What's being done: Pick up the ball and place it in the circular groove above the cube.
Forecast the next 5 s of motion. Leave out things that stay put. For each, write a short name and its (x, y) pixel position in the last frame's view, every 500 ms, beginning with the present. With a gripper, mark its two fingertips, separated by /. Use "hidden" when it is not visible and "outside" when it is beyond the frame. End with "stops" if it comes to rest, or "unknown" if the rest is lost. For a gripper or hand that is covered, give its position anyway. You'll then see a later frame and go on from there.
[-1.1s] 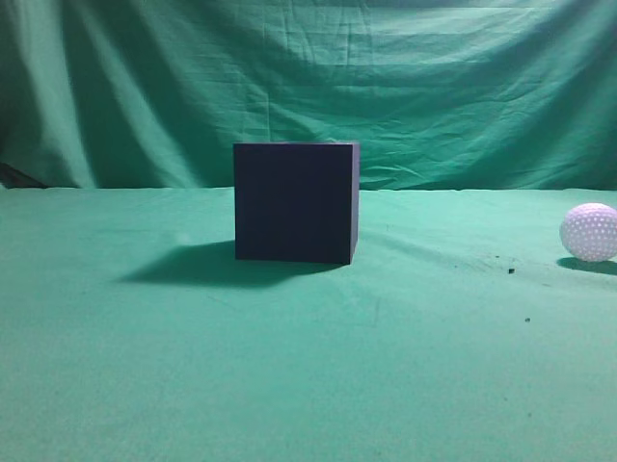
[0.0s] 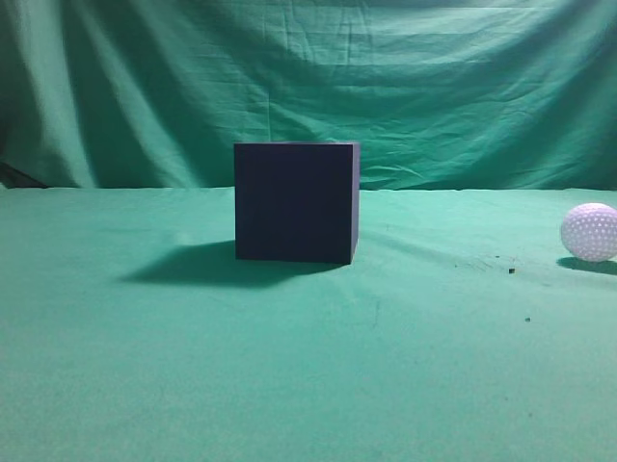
white dimpled golf ball: (590, 232) (590, 232) (590, 232) (590, 232) (588, 233) (556, 204) (403, 57) (315, 110) (308, 126) (303, 142) (303, 142)
robot's right gripper: outside outside outside outside (551, 221)/(610, 217) (560, 240)/(595, 237) (374, 63)/(406, 67) (292, 123)/(324, 125) (289, 129)/(331, 132) outside/(332, 2) outside

